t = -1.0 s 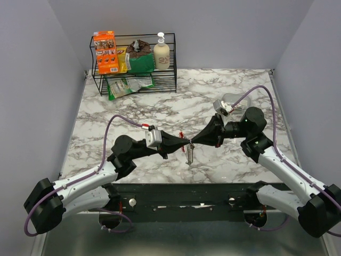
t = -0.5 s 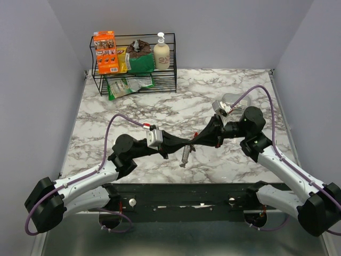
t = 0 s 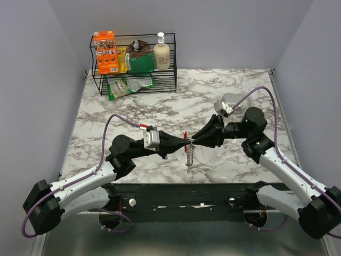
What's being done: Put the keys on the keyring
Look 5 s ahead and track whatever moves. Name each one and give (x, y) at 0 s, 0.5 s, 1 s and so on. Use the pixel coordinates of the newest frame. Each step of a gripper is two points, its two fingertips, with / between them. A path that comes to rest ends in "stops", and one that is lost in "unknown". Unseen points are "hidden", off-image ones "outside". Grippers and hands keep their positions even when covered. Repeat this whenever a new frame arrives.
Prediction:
metal keyring holder with red handle: (189, 150) (184, 150) (183, 150) (184, 150) (198, 134) (192, 137) (189, 142) (189, 144) (189, 147) stops
robot's left gripper: (191, 141)/(191, 141) (187, 141)/(187, 141) (183, 142)/(183, 142) (187, 139)/(187, 139) (201, 124)/(201, 124) (191, 129)/(191, 129) (180, 147)/(183, 150) (176, 135)/(189, 145) (176, 132)/(191, 140) (163, 127)/(178, 129) (129, 121)/(144, 116)
robot's right gripper: (192, 142)/(192, 137) (196, 149)/(195, 130) (196, 148)/(196, 129) (195, 148)/(196, 129) (198, 149)/(199, 129) (197, 148)/(199, 129) (195, 147)/(197, 129) (195, 146)/(196, 128) (192, 135)/(199, 122) (209, 120)/(225, 120) (209, 126)/(226, 126)

